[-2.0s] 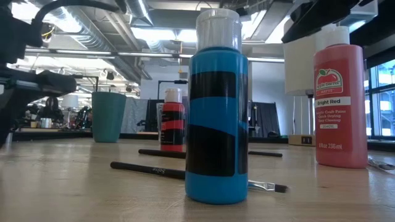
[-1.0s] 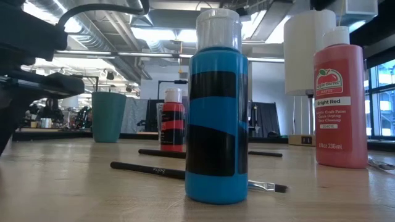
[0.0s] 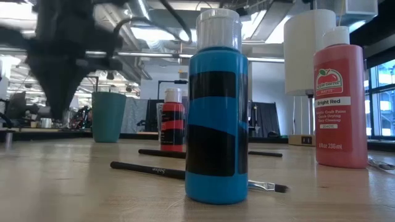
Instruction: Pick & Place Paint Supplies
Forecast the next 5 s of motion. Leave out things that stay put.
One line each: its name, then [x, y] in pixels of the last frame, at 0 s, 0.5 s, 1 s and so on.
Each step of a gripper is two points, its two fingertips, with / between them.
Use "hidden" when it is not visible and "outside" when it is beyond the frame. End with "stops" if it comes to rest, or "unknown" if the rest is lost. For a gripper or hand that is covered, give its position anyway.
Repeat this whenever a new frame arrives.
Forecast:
black paintbrush: hidden [130, 16] [129, 24] [120, 48] [112, 71] [107, 92] [106, 106] [108, 113] stops
robot's left gripper: [62, 111]/[61, 111] outside [137, 1]/[137, 1] [122, 28]/[122, 28] [115, 50]/[115, 50] [114, 58]/[116, 58] [112, 58]/[118, 56] [124, 13]/[129, 11] [112, 1]/outside outside outside
robot's right gripper: outside [279, 15]/[269, 19] [274, 14]/[265, 18] [257, 39]/[251, 40] [251, 42]/[246, 42] [244, 41]/[241, 41] [243, 44]/[238, 44] [243, 44]/[239, 45] [245, 44]/[240, 46] [246, 44]/[240, 46] [236, 28]/[231, 30]

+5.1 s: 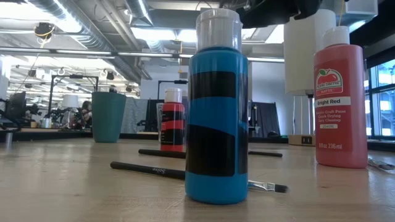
robot's right gripper: [234, 26]/[230, 27] [234, 25]/[230, 27] [235, 26]/[230, 28] [235, 26]/[230, 28] [235, 27]/[230, 29] [235, 33]/[231, 34] [231, 54]/[228, 53] [219, 52]/[219, 51] [214, 41]/[214, 41] [213, 38]/[212, 38] [213, 38]/[212, 38]

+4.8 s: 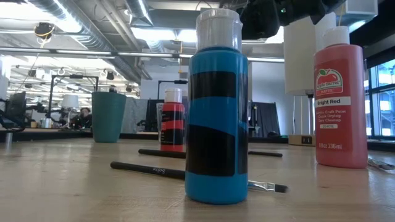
robot's right gripper: [213, 38]/[212, 38] [213, 38]/[212, 38] [213, 38]/[212, 39] [214, 39]/[212, 39] [214, 38]/[212, 39] [214, 38]/[212, 39] [214, 38]/[212, 39] [214, 38]/[212, 39] [214, 38]/[212, 39] [214, 35]/[211, 36] outside

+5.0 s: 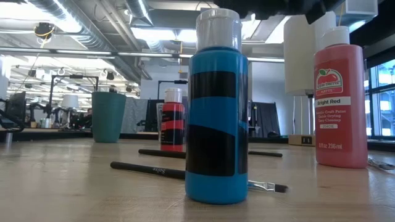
pink paint bottle: hidden hidden [54, 38] [123, 32] [167, 36] [181, 28] [195, 20] [201, 17] stops
robot's left gripper: outside outside [56, 33]/[42, 23] [121, 29]/[116, 25] [162, 33]/[156, 32] [182, 28]/[177, 27] [194, 17]/[189, 13] [195, 16]/[190, 11] [195, 16]/[190, 11] [194, 15]/[189, 13] outside
robot's right gripper: outside outside [211, 18]/[210, 23] [209, 19]/[210, 27] [205, 5]/[207, 14] [194, 26]/[199, 32] [191, 26]/[198, 34] [194, 40]/[199, 47] [195, 41]/[199, 46] [195, 41]/[198, 45] [194, 37]/[197, 40]

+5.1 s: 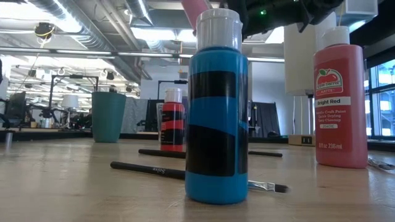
robot's right gripper: [194, 35]/[197, 38] [194, 32]/[197, 36] [193, 29]/[196, 33] [192, 27]/[195, 31] [192, 27]/[195, 31] [192, 27]/[195, 31] [192, 27]/[196, 32] [193, 28]/[196, 32] [193, 28]/[196, 32] [193, 28]/[196, 33] [191, 16]/[193, 22]

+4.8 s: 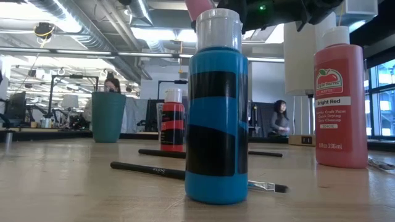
pink paint bottle: [202, 7] [206, 5] [207, 3] stops
robot's left gripper: outside outside [161, 3]/outside outside [160, 2]/outside outside outside outside outside outside outside
robot's right gripper: [192, 25]/[195, 30] [190, 5]/[191, 12] outside outside outside outside outside outside outside outside outside

